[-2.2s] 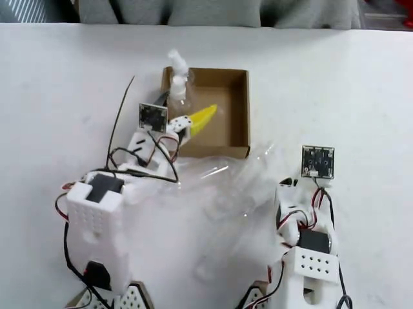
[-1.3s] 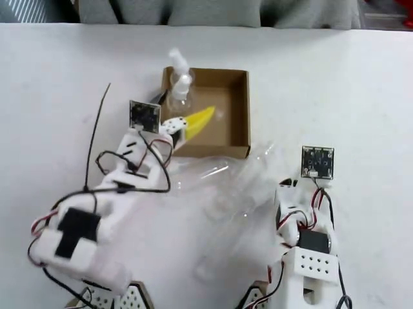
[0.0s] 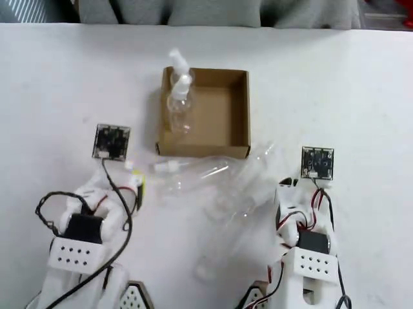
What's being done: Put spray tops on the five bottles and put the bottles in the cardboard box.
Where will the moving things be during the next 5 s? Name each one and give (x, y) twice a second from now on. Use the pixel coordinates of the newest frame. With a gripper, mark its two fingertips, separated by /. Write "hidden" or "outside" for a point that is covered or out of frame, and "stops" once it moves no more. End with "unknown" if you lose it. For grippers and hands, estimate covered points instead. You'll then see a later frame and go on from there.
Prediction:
clear plastic bottle: (196, 176) (196, 176) (196, 176) (196, 176) hidden hidden (196, 176) hidden hidden hidden (164, 204)
left gripper: (129, 171)/(138, 171) (92, 183)/(101, 182) (78, 182)/(86, 179) (68, 175)/(75, 171) (66, 171)/(74, 167) (66, 171)/(74, 167) (66, 171)/(74, 167) (66, 171)/(74, 167) (66, 171)/(74, 167) (66, 171)/(74, 167) (69, 170)/(77, 167)
right gripper: (288, 180)/(296, 180) (254, 200)/(259, 192) (208, 213)/(203, 193) (187, 211)/(181, 188) (183, 201)/(177, 176) (178, 196)/(176, 172) (173, 191)/(176, 170) (168, 186)/(179, 171) (164, 181)/(185, 176) (163, 180)/(185, 175) (150, 177)/(172, 171)

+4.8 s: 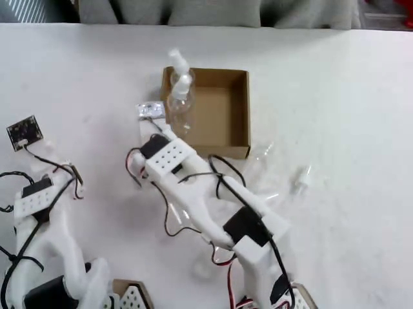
clear plastic bottle: (174, 201) (149, 210) (157, 206) (154, 206) (152, 203) (150, 200) stops
left gripper: (66, 171)/(74, 167) (73, 170)/(82, 167) (99, 182)/(111, 181) (120, 174)/(140, 173) (128, 179)/(155, 179) (136, 185)/(169, 185) (134, 182)/(166, 182) (129, 192)/(164, 185) (130, 192)/(165, 186) stops
right gripper: (150, 183)/(172, 177) (151, 169)/(173, 161) (171, 164)/(193, 155) (209, 145)/(231, 138) stops

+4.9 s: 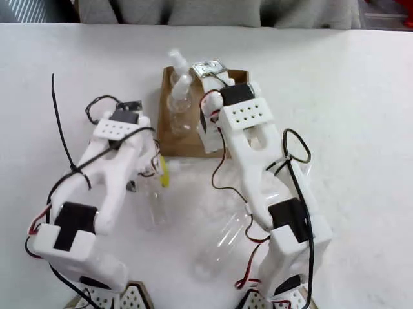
clear plastic bottle: (152, 198) (150, 197) (148, 197) (118, 187) (101, 179) (98, 176) stops
left gripper: (132, 191)/(166, 187) (133, 191)/(165, 188) (134, 191)/(165, 189) (111, 177)/(139, 179) (91, 169)/(118, 168) (87, 169)/(114, 167) (87, 169)/(114, 167) (87, 168)/(114, 165) stops
right gripper: (208, 147)/(230, 140) (208, 147)/(230, 140) (208, 147)/(230, 140) (200, 156)/(221, 147) (192, 174)/(213, 161) (211, 180)/(230, 164) (216, 178)/(234, 161) (193, 191)/(205, 167) (181, 189)/(180, 160) (175, 183)/(173, 159) (174, 183)/(169, 163)

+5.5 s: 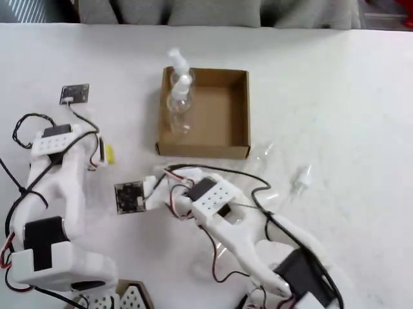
clear plastic bottle: (98, 174) (98, 174) (98, 174) (98, 173) (97, 173) (104, 176) (113, 172) (124, 166) (130, 164) (153, 171) (170, 176)
white spray top: (168, 169) (168, 169) hidden hidden hidden (205, 118) (217, 86) (200, 71) (143, 62) (147, 67) (161, 70)
left gripper: (86, 167)/(112, 164) (86, 167)/(112, 164) (86, 166)/(112, 163) (86, 166)/(112, 162) (86, 165)/(112, 162) (92, 164)/(119, 164) (109, 151)/(136, 152) (118, 148)/(149, 150) (121, 145)/(151, 153) (144, 157)/(174, 167) (162, 166)/(192, 177)
right gripper: (173, 185)/(166, 167) (173, 178)/(170, 161) (175, 171)/(177, 156) (179, 163)/(186, 150) (183, 156)/(196, 145) (196, 127)/(217, 122) (204, 92)/(228, 90) (181, 78)/(211, 72) (127, 70)/(154, 60) (134, 75)/(158, 63) (150, 77)/(172, 66)

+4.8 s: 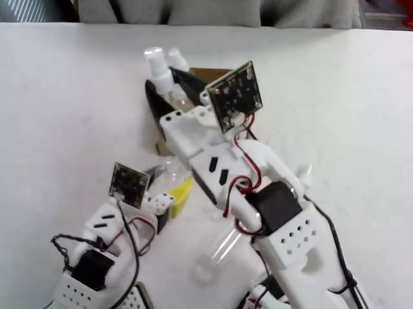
clear plastic bottle: (170, 176) (170, 177) (166, 177) (161, 176) (161, 175) (162, 176) (162, 176) (162, 176) (161, 176) (160, 175) (161, 170)
white spray top: (159, 72) (161, 74) (155, 95) (155, 120) (167, 138) (167, 144) (165, 148) (163, 150) (162, 149) (162, 147) (161, 144)
left gripper: (161, 166)/(192, 178) (161, 165)/(191, 178) (157, 164)/(186, 179) (153, 161)/(182, 176) (155, 160)/(185, 174) (156, 160)/(186, 172) (154, 161)/(186, 170) (153, 160)/(184, 169) (152, 161)/(183, 169) (152, 158)/(182, 168) (151, 154)/(183, 162)
right gripper: (148, 80)/(170, 68) (149, 82)/(171, 72) (145, 103)/(165, 92) (145, 127)/(164, 116) (156, 143)/(175, 134) (155, 148)/(176, 139) (153, 153)/(174, 143) (151, 156)/(171, 145) (151, 156)/(171, 144) (153, 154)/(184, 136) (179, 154)/(212, 138)

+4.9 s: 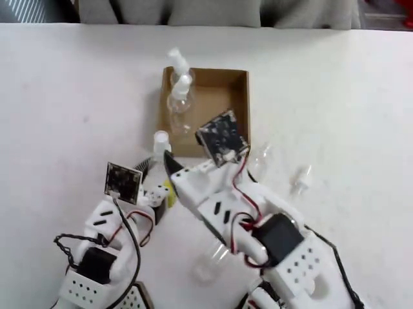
clear plastic bottle: (160, 174) (165, 157) (153, 135) (163, 122) (172, 109) (174, 115) (172, 111) (172, 111) (173, 112) (176, 116) (177, 122)
white spray top: (162, 146) (157, 136) (139, 131) (152, 111) (165, 90) (172, 96) (171, 91) (171, 91) (172, 92) (175, 96) (177, 103)
left gripper: (152, 157)/(182, 167) (148, 141)/(187, 145) (145, 117)/(181, 125) (150, 105)/(190, 110) (155, 93)/(199, 95) (162, 100)/(198, 102) (161, 96)/(196, 98) (162, 95)/(196, 98) (163, 96)/(196, 99) (165, 100)/(197, 104) (166, 107)/(197, 111)
right gripper: (166, 151)/(199, 132) (230, 169)/(263, 162) (258, 166)/(289, 169) (267, 166)/(297, 172) (276, 167)/(304, 175) stops

